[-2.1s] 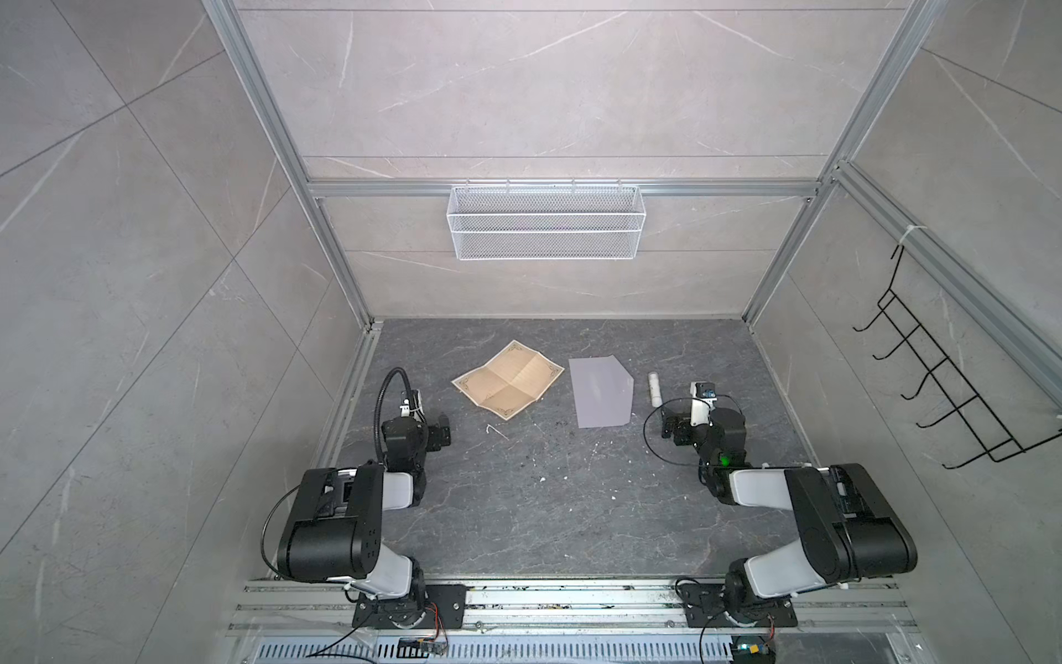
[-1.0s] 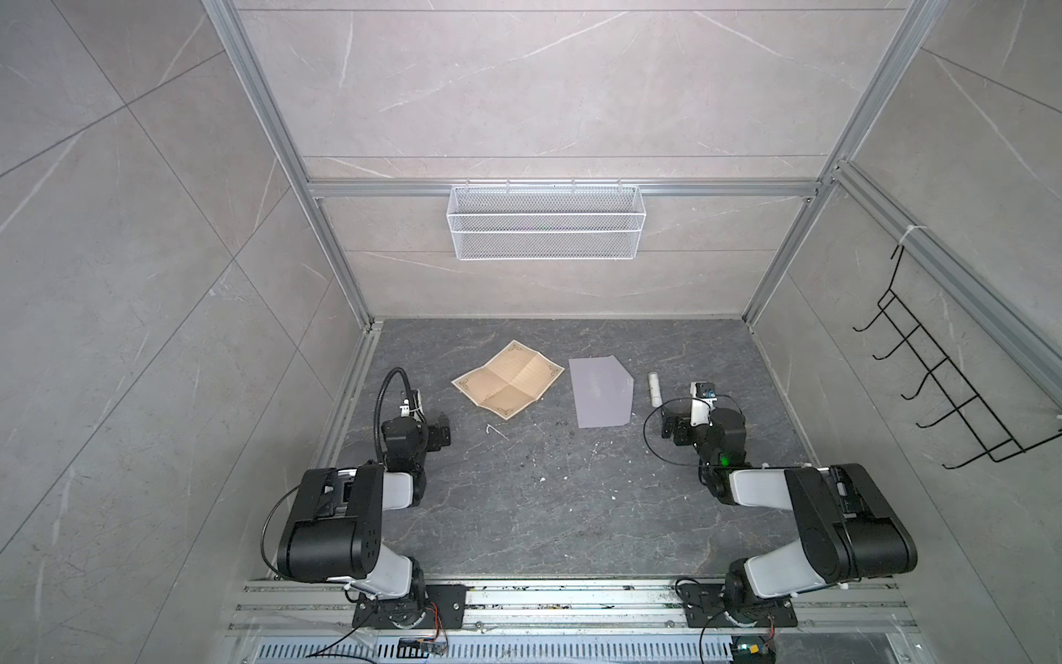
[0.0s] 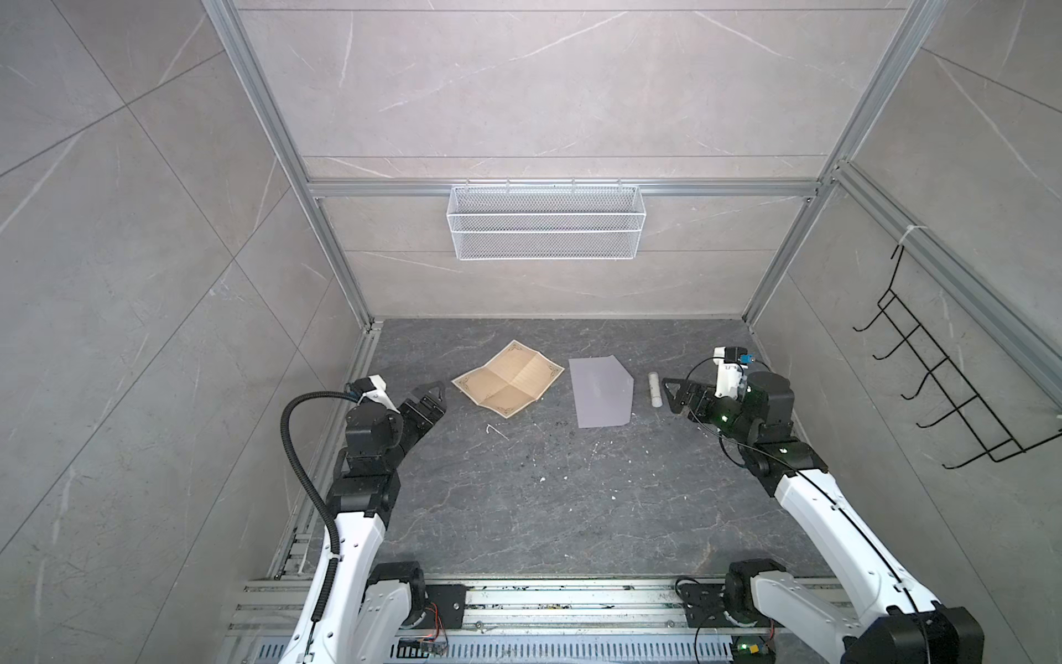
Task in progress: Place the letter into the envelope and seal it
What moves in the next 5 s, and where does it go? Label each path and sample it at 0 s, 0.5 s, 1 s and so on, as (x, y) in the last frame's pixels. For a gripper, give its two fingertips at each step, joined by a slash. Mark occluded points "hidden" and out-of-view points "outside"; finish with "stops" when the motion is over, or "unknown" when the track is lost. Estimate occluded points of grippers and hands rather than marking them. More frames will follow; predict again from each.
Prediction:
beige paper letter: (508, 380) (508, 380) (508, 380) (508, 380) (511, 377) (513, 373) (519, 353) (526, 347) (557, 380) (580, 421) (584, 439)
left gripper: (417, 392)/(445, 397) (453, 414)/(476, 423) (464, 408)/(485, 415) (479, 396)/(493, 397) (490, 398)/(501, 397) (501, 390)/(504, 389) (506, 368)/(508, 369) (503, 370)/(505, 371) (513, 398)/(515, 400) (523, 418)/(524, 420) (534, 426)/(536, 429)
right gripper: (662, 380)/(685, 380) (662, 385)/(683, 387) (662, 393)/(680, 393) (661, 394)/(679, 394) (662, 398)/(679, 398) (665, 398)/(680, 398) (664, 400)/(681, 398) (657, 406)/(682, 399) (644, 417)/(669, 406) (622, 433)/(646, 413) (611, 443)/(635, 417)

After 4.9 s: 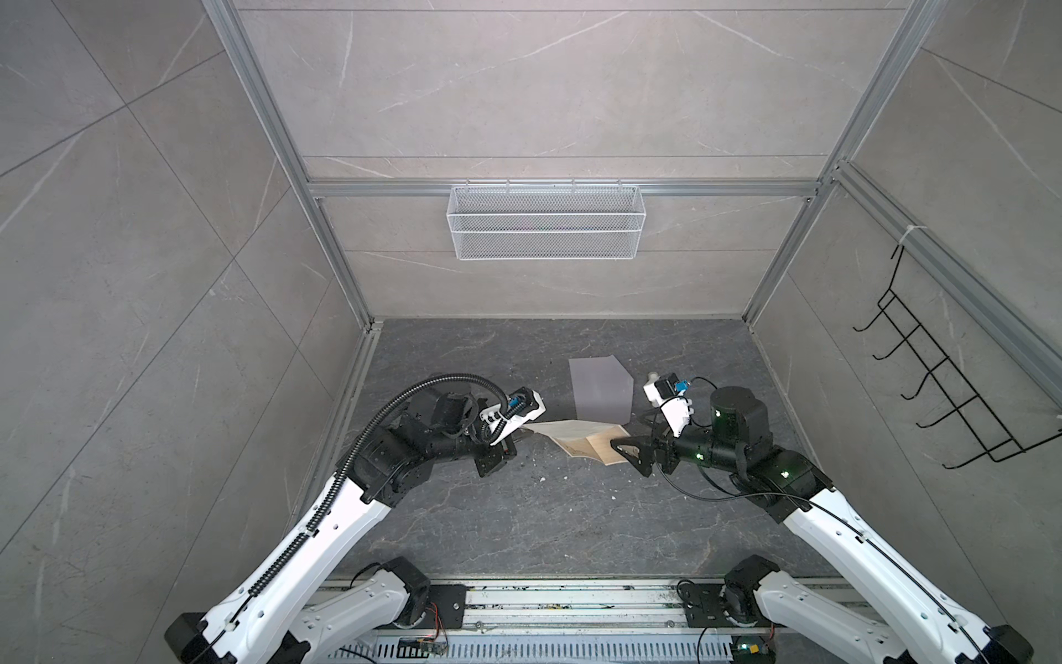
beige paper letter: (582, 438) (588, 441) (592, 441) (595, 439) (603, 430) (620, 432) (615, 439) (600, 445) (588, 450) (594, 455) (592, 472)
left gripper: (531, 425)/(533, 428) (542, 428)/(544, 432) (548, 431)/(550, 435) (550, 434)/(552, 437) (546, 424)/(553, 451) (546, 419)/(559, 471) (554, 414)/(569, 467) (553, 420)/(569, 468) (552, 426)/(568, 471) (546, 430)/(562, 476) (538, 433)/(548, 476)
right gripper: (611, 442)/(634, 417) (612, 447)/(636, 419) (614, 445)/(635, 423) (617, 437)/(630, 428) (626, 429)/(629, 428) (640, 427)/(641, 425) (632, 430)/(633, 429) (616, 435)/(618, 433) (603, 439)/(605, 437) (608, 443)/(609, 441) (598, 454)/(600, 452)

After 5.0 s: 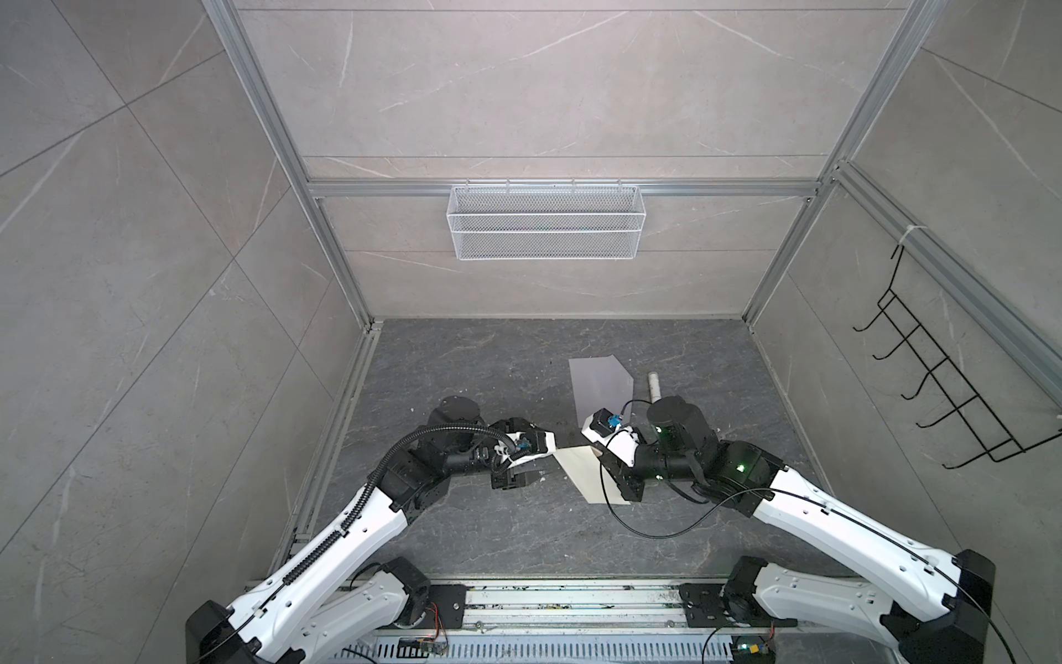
beige paper letter: (592, 473) (584, 468) (581, 463) (579, 460) (579, 459) (579, 458) (579, 457) (581, 453) (579, 448) (565, 438) (563, 435)
left gripper: (538, 433)/(548, 476) (559, 460)/(561, 465) (559, 461)/(561, 465) (558, 458)/(559, 461) stops
right gripper: (597, 455)/(599, 453) (584, 460)/(586, 456) (587, 460)/(597, 440) (597, 480)/(619, 422) (588, 472)/(603, 428) (592, 457)/(601, 432) (595, 443)/(599, 436) (594, 443)/(604, 427) (594, 449)/(614, 414) (596, 459)/(626, 405) (569, 459)/(588, 421)

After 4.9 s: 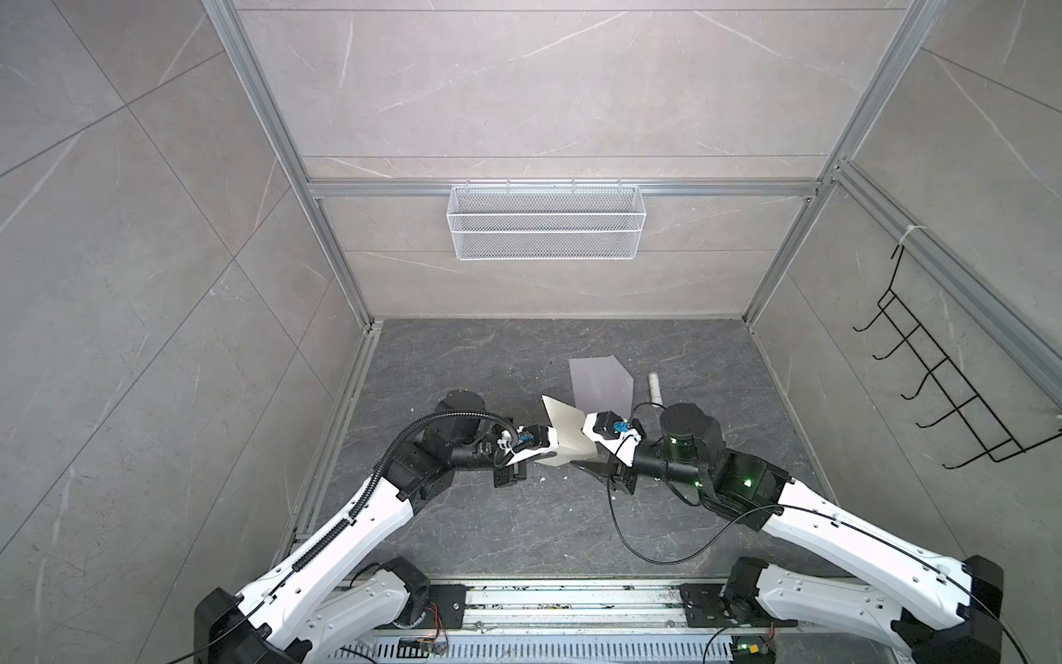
beige paper letter: (564, 435) (562, 437) (568, 449) (570, 463) (565, 472) stops
left gripper: (556, 452)/(558, 455) (554, 450)/(557, 456) (544, 435)/(552, 467) (540, 429)/(551, 475) (544, 443)/(557, 474) (554, 453)/(560, 466) stops
right gripper: (571, 461)/(594, 417) (562, 452)/(568, 438) (570, 453)/(573, 445) (571, 460)/(572, 456) (564, 468)/(565, 465) stops

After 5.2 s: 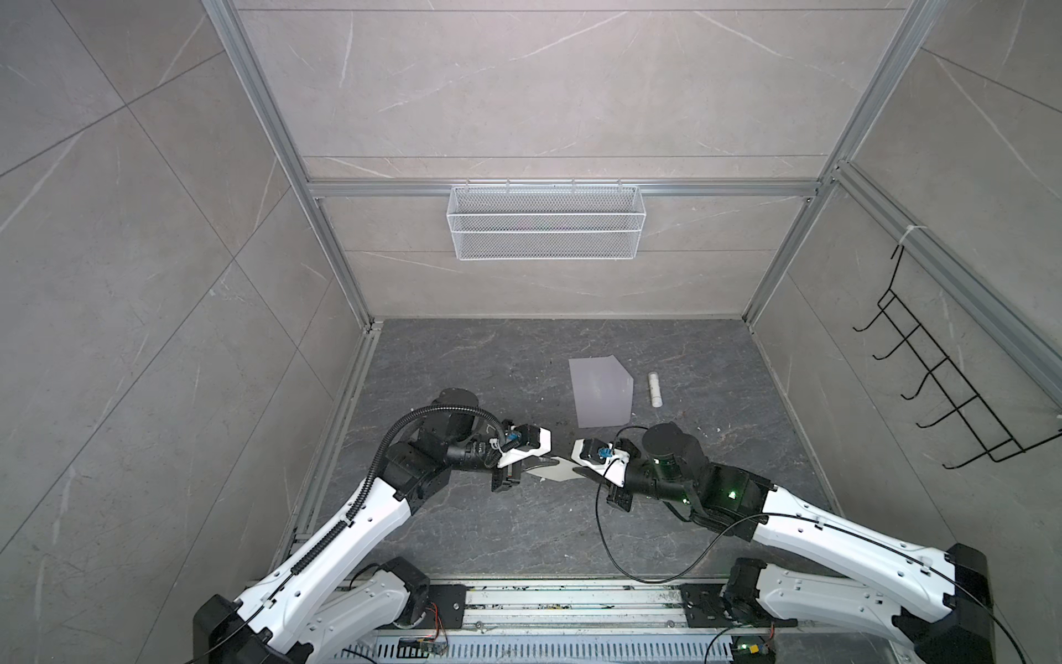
beige paper letter: (558, 470) (557, 468) (556, 468) (554, 464) (547, 445) (545, 441) stops
grey envelope: (601, 392) (601, 392) (601, 392) (601, 392) (601, 392) (601, 392) (601, 392) (600, 392) (597, 395) (591, 412) (576, 427)
left gripper: (558, 460)/(559, 463) (557, 460)/(559, 463) (556, 459)/(558, 463) (554, 455)/(556, 458) (546, 437)/(548, 440) (543, 432)/(545, 436) stops
right gripper: (573, 471)/(563, 456) (578, 473)/(558, 455) (583, 476)/(561, 452) (591, 469)/(576, 439) (610, 414)/(619, 401) (615, 383)/(625, 373) (615, 363)/(621, 356) (612, 370)/(618, 365) (616, 376)/(619, 374) (608, 388)/(611, 387) (594, 403)/(598, 401)

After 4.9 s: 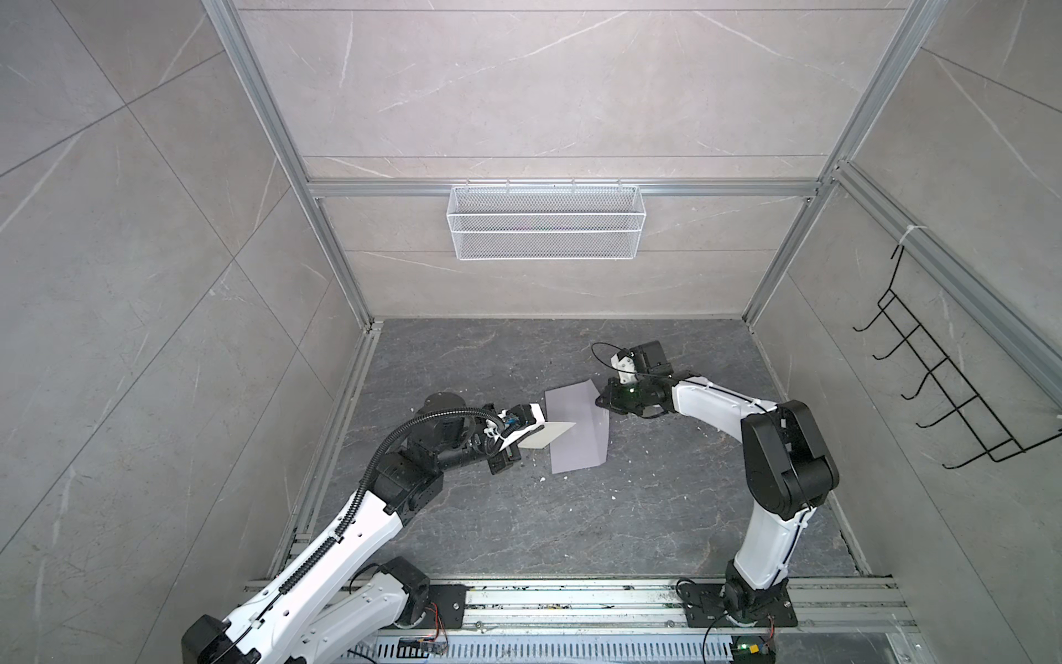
beige paper letter: (543, 433) (541, 432) (538, 427) (535, 401) (542, 396) (550, 389) (556, 394) (559, 398) (563, 412) (563, 452) (564, 448)
left gripper: (541, 425)/(543, 428) (539, 423)/(541, 427) (537, 418)/(538, 421) (524, 386)/(526, 388) (521, 380)/(523, 381) (523, 374)/(527, 376) (530, 381)/(536, 382) (539, 393)/(548, 393) (546, 403)/(558, 402) (549, 398)/(564, 418) (551, 408)/(563, 420)
right gripper: (596, 402)/(599, 400) (589, 407)/(592, 405) (588, 404)/(591, 400) (590, 390)/(596, 385) (584, 393)/(593, 392) (572, 394)/(579, 397) (568, 396)/(572, 397) (568, 397)/(571, 397) (564, 410)/(568, 408) (568, 443)/(569, 442) (568, 442)/(569, 440)

